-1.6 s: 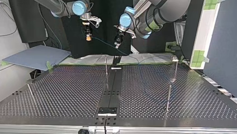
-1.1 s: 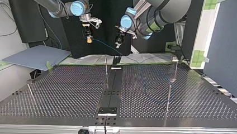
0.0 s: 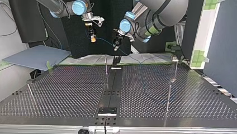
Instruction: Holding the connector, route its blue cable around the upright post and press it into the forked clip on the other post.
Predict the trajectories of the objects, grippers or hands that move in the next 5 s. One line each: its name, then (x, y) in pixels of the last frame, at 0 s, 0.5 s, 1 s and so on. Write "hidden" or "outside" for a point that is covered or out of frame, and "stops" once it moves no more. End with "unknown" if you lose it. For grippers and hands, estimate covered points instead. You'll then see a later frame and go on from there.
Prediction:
robot's left gripper: (115, 48) (114, 48) (115, 48) (115, 48) (114, 47) (113, 48) (112, 49) (111, 53) (111, 55) (111, 56) (112, 57)
robot's right gripper: (94, 39) (95, 39) (93, 40) (90, 43) (89, 43) (89, 44) (87, 49) (87, 50) (85, 52) (85, 52) (83, 55)

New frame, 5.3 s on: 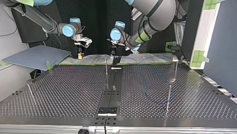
robot's left gripper: (111, 58) (111, 58) (112, 60) (114, 66) (115, 68) (115, 69) (115, 65) (111, 63) (112, 57) (109, 55) (108, 54)
robot's right gripper: (81, 56) (80, 56) (80, 57) (80, 59) (79, 61) (79, 63) (80, 63) stops

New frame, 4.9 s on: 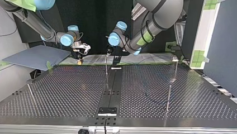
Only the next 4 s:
robot's left gripper: (108, 54) (108, 54) (108, 54) (110, 54) (110, 51) (111, 49) (115, 45) (120, 38) (125, 32)
robot's right gripper: (81, 62) (81, 62) (80, 62) (81, 62) (81, 62) (81, 62) (81, 62) (81, 62) (78, 67)

